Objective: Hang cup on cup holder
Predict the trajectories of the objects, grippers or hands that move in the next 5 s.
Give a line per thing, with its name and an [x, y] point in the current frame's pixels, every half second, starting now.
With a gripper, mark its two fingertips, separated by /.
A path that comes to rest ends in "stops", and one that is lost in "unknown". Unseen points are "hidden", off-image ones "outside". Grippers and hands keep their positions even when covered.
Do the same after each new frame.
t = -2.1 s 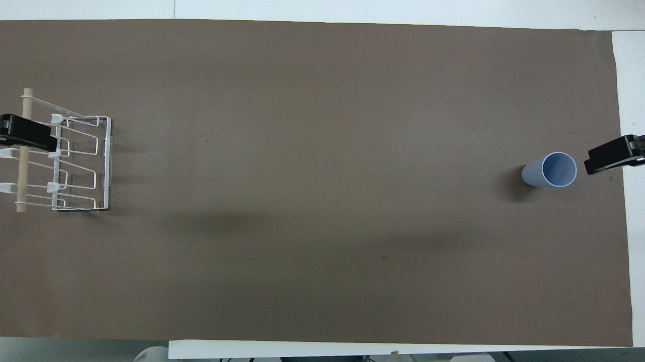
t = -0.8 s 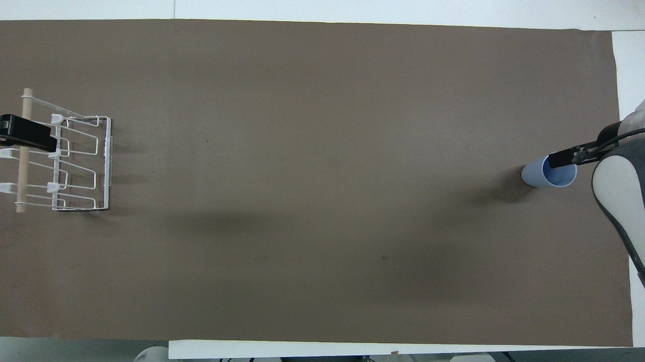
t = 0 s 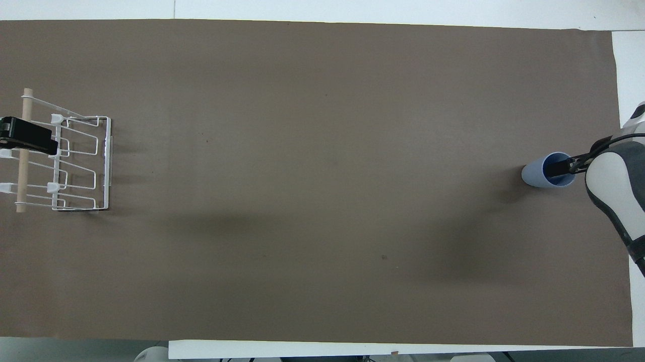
blue plastic cup: [550, 171] [550, 171] [548, 174] [504, 165] [396, 160] [307, 169] [246, 178] [240, 183] stops
robot's left gripper: [48, 147]/outside [50, 154]/outside [52, 159]/outside [57, 160]/outside [110, 156]/[63, 192] [150, 161]/[119, 216] [164, 153]/[152, 212] [189, 159]/[178, 212] [206, 157]/[197, 208] [213, 152]/[206, 200] [220, 152]/[214, 196]
robot's right gripper: [583, 165]/[546, 173] [576, 166]/[550, 173] [560, 172]/[558, 172] [512, 163]/[511, 163] [404, 167]/[403, 167] [318, 179]/[317, 178] [255, 192]/[253, 191] stops

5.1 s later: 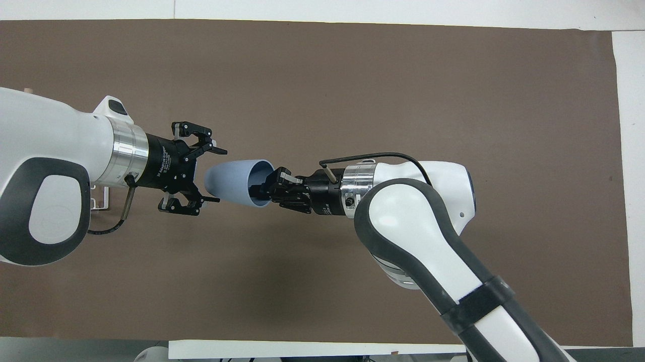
blue plastic cup: [239, 183] [245, 181] [248, 182] [236, 182] [180, 181] hidden hidden [26, 102] [24, 102] [45, 111] hidden
robot's left gripper: [220, 152]/[214, 196] [224, 159]/[220, 191] [230, 162]/[224, 194] [227, 160]/[222, 192] [154, 155]/[143, 184] [51, 127]/[39, 158] outside [15, 84]/[4, 114] [13, 84]/[4, 115] [39, 92]/[29, 125] [53, 99]/[42, 141]
robot's right gripper: [251, 193]/[250, 192] [255, 190]/[254, 189] [261, 195]/[249, 184] [324, 181]/[302, 163] [422, 165]/[399, 153] [501, 127]/[460, 130] [618, 139]/[557, 147] outside/[585, 158] stops

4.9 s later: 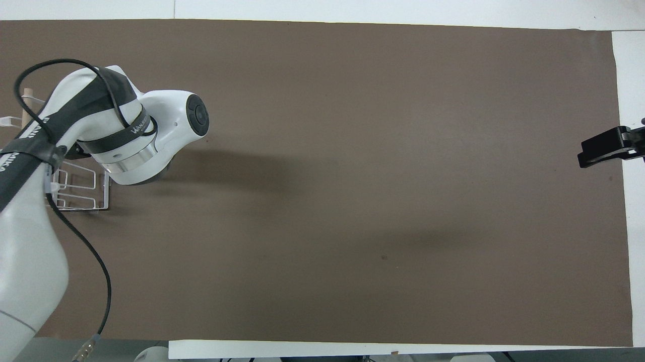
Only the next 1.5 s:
robot's left gripper: [55, 99]/[46, 140] [32, 108]/[5, 149] [74, 130]/[32, 161] [41, 161]/outside

